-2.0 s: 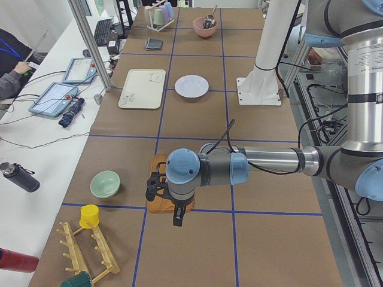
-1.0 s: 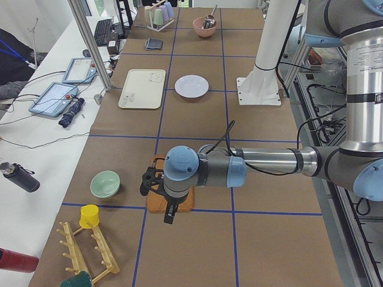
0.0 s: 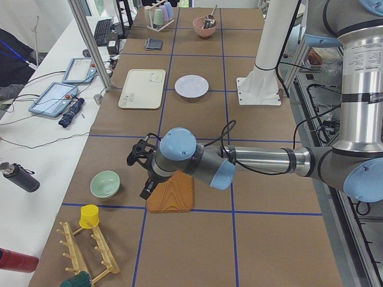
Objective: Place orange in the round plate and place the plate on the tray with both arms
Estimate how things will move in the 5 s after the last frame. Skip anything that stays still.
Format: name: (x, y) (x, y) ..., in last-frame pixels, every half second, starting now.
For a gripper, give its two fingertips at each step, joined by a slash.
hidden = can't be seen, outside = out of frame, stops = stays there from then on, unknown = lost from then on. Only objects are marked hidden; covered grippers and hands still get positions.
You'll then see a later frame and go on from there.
orange: hidden hidden (175, 159) (175, 159) (175, 159) (175, 159) (175, 136) (175, 109) (179, 92) (185, 83) (189, 85)
robot's left gripper: (145, 193)/(157, 173) (151, 168)/(160, 150) (164, 160)/(168, 143) (171, 160)/(175, 146) (173, 166)/(177, 153) (173, 167)/(178, 154) (172, 154)/(176, 144) (170, 118)/(171, 109) (180, 96)/(180, 88) (187, 90)/(186, 83) (191, 91)/(190, 84)
robot's right gripper: (178, 3)/outside (176, 10)/(176, 7) (177, 23)/(178, 19) (178, 26)/(179, 22) (179, 27)/(179, 22) (179, 27)/(179, 22) (179, 27)/(179, 23) (178, 28)/(179, 25) (177, 30)/(180, 28) (177, 33)/(181, 31) (178, 33)/(181, 32)

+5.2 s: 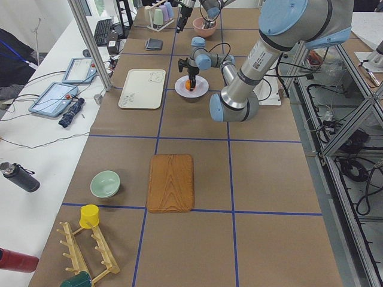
robot's left gripper: (191, 92)/(190, 85) (190, 88)/(189, 79) (182, 93)/(183, 84) (164, 113)/(169, 103) (150, 152)/(160, 140) (155, 194)/(162, 175) (164, 206)/(170, 185) stops
robot's right gripper: (178, 34)/(181, 32) (178, 34)/(181, 32) (178, 34)/(182, 35) (182, 43)/(186, 45) (188, 48)/(193, 51) (196, 55)/(200, 58) (204, 64)/(208, 68) (205, 74)/(209, 77) (200, 79)/(205, 81) (196, 82)/(200, 84) (195, 82)/(196, 83)

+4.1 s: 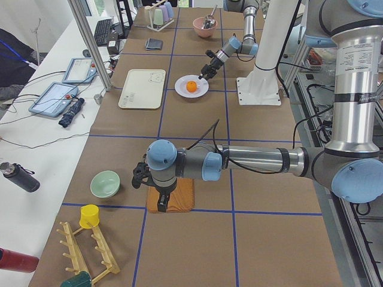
orange: (191, 87) (187, 86) (183, 84) (179, 83) (165, 81) (151, 79) (139, 81) (135, 84) stops
white round plate: (191, 86) (188, 85) (185, 83) (182, 81) (169, 80) (155, 79) (143, 81) (138, 85) stops
robot's right gripper: (199, 80)/(203, 82) (196, 82)/(199, 84) (195, 82)/(196, 83) (191, 77)/(191, 77) (183, 70)/(184, 71) (165, 71)/(165, 72) (152, 78)/(153, 79) (149, 81)/(150, 81) (156, 81)/(163, 83) (164, 79)/(170, 76) (168, 65)/(170, 57)

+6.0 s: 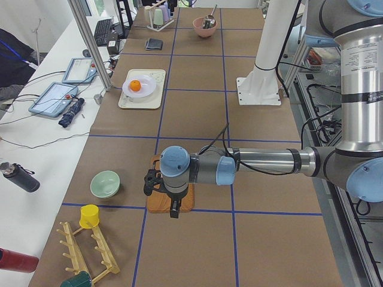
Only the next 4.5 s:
robot's left gripper: (176, 213)/(180, 191) (185, 217)/(188, 195) (184, 216)/(187, 194) (185, 217)/(188, 194) (185, 216)/(188, 194) (185, 216)/(188, 194) (184, 217)/(187, 195) (184, 217)/(187, 195) (185, 217)/(188, 195) (191, 217)/(194, 194)
robot's right gripper: (172, 17)/(169, 11) (186, 6)/(183, 1) (192, 6)/(190, 0) stops

